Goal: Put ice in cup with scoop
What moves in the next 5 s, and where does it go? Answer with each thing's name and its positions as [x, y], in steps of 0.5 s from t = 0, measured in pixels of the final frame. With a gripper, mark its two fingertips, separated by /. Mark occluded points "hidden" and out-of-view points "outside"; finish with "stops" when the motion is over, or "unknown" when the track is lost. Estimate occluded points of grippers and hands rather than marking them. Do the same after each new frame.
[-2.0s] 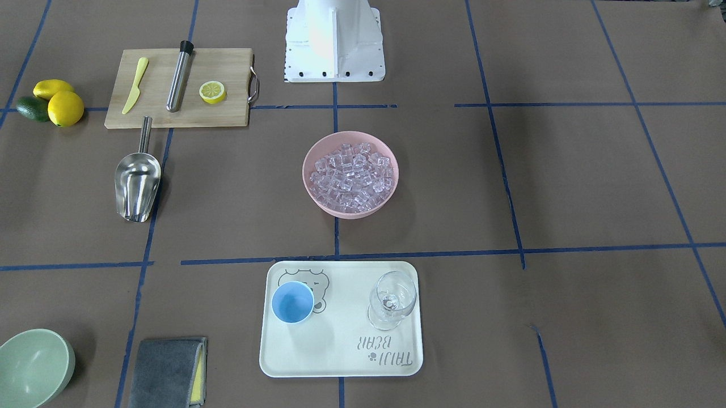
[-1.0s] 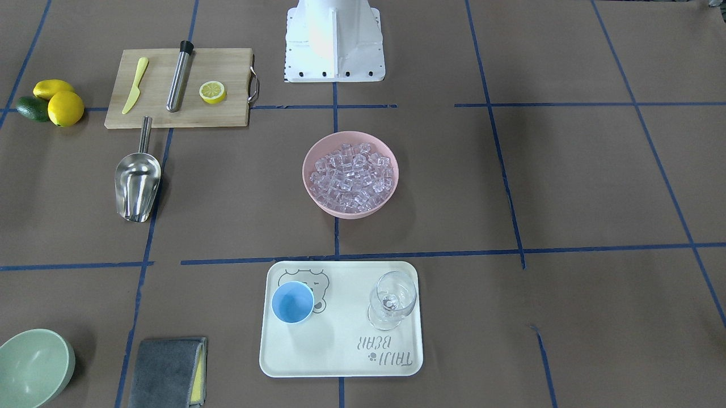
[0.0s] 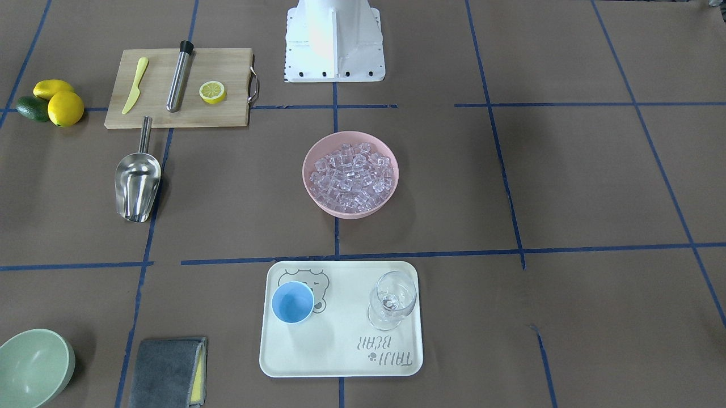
robot's left gripper: outside outside/[704, 173] [710, 216]/[659, 185] [648, 224]/[607, 188] [528, 214]/[508, 176] [452, 200]/[444, 163] [413, 199]/[409, 165] [405, 200]/[400, 166] [394, 196]/[391, 164] [389, 201]/[384, 170] [389, 202]/[384, 170]

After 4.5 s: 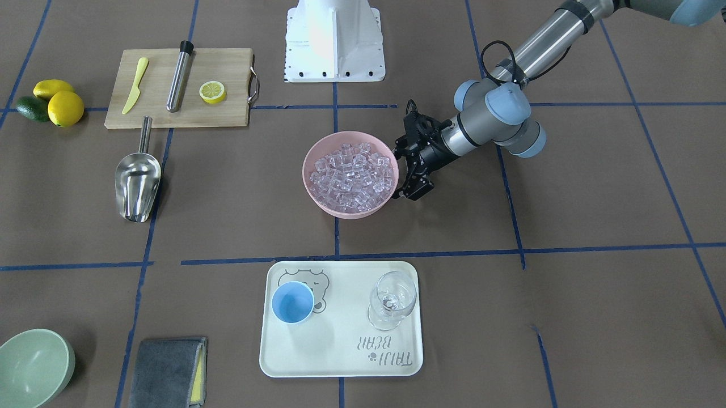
metal scoop: [138, 180] [138, 180] [138, 180] [138, 180] [138, 180] [138, 180] [138, 180] [139, 180] [147, 178] [191, 162] [237, 142]
robot's right gripper: outside outside [71, 128]/[26, 133] [120, 125]/[78, 127] [150, 124]/[110, 125] [165, 132]/[128, 132] [161, 133]/[138, 133] [154, 132]/[145, 132] [159, 130]/[150, 130] [191, 120]/[182, 123] [228, 96]/[220, 100]

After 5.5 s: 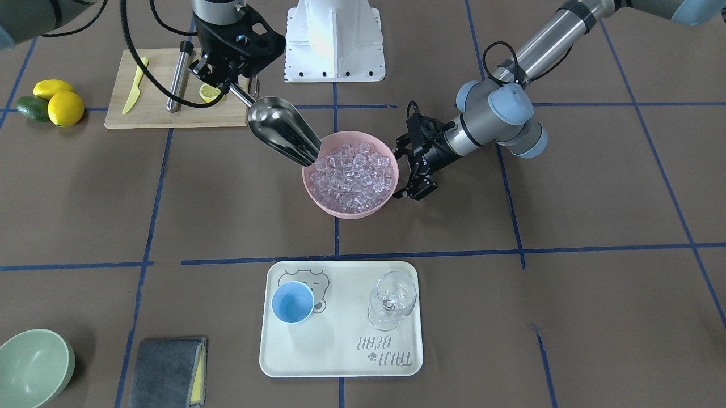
metal scoop: [279, 125] [294, 134] [309, 142] [309, 135] [314, 135] [321, 140] [328, 145] [334, 151] [340, 158] [340, 163] [336, 166]
clear ice cube: [380, 187] [380, 187] [380, 187] [380, 187] [382, 188] [384, 188] [386, 189] [394, 195] [403, 203] [419, 214] [440, 228]
clear ice cube: [370, 194] [370, 194] [370, 194] [370, 194] [371, 194] [373, 195] [375, 196] [379, 199] [383, 202] [388, 219] [396, 245]
clear ice cube: [361, 201] [361, 201] [361, 201] [361, 201] [362, 201] [363, 201] [364, 202] [367, 203] [370, 204] [372, 217] [373, 240]
robot's right gripper: [233, 84]/[225, 90] [251, 81]/[244, 87] [272, 88]/[265, 94] [268, 81]/[261, 86] [271, 76]/[265, 82] [277, 91]/[271, 97] [284, 104]/[278, 110] [290, 114]/[285, 121] [294, 124]/[289, 131] [297, 136]/[292, 142] [288, 139]/[282, 145]

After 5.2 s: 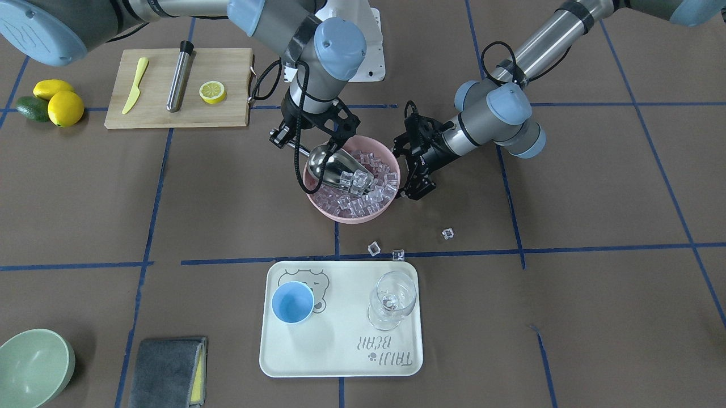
metal scoop: [335, 168] [333, 160] [312, 183] [289, 209] [269, 231] [261, 239] [252, 246] [243, 246] [235, 239] stops
blue cup: [293, 303] [293, 303] [293, 303] [293, 303] [293, 303] [293, 303] [293, 303] [293, 311] [295, 318] [298, 309] [300, 303]
robot's right gripper: [285, 138]/[280, 144] [280, 130]/[275, 137] [268, 127]/[260, 133] [254, 134]/[244, 138] [257, 170]/[246, 173] [242, 196]/[231, 199] [213, 195]/[203, 201] [192, 184]/[182, 190] [180, 178]/[170, 185] stops

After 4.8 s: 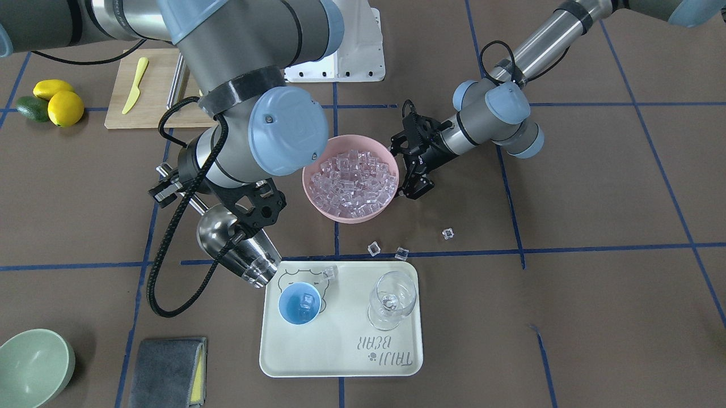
metal scoop: [233, 239] [231, 240] [225, 240] [181, 224] [137, 208] [123, 196] [126, 188] [129, 179] [134, 176] [139, 177] [143, 178]
robot's right gripper: [177, 178]/[167, 185] [177, 178]/[167, 185] [175, 176]/[164, 183] [164, 163]/[151, 167] [141, 144]/[128, 146] [121, 122]/[110, 123] [134, 123]/[124, 123] [145, 121]/[136, 121] [158, 125]/[149, 125] [164, 129]/[156, 129] [163, 129]/[155, 129]

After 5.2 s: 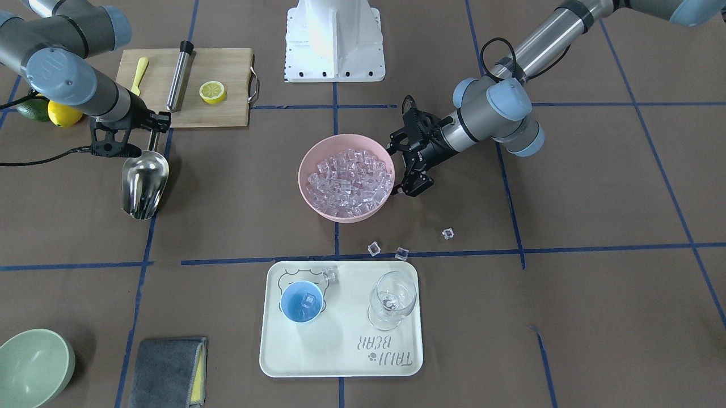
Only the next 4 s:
robot's left gripper: [386, 198]/[378, 165] [387, 198]/[378, 165] [389, 199]/[381, 167] [393, 201]/[384, 168] [411, 211]/[400, 178] [478, 248]/[457, 213] [595, 281]/[560, 244] outside/[689, 236] outside
robot's right gripper: [165, 129]/[154, 128] [175, 130]/[141, 129] [127, 153]/[85, 154] [12, 173]/outside outside outside outside outside outside

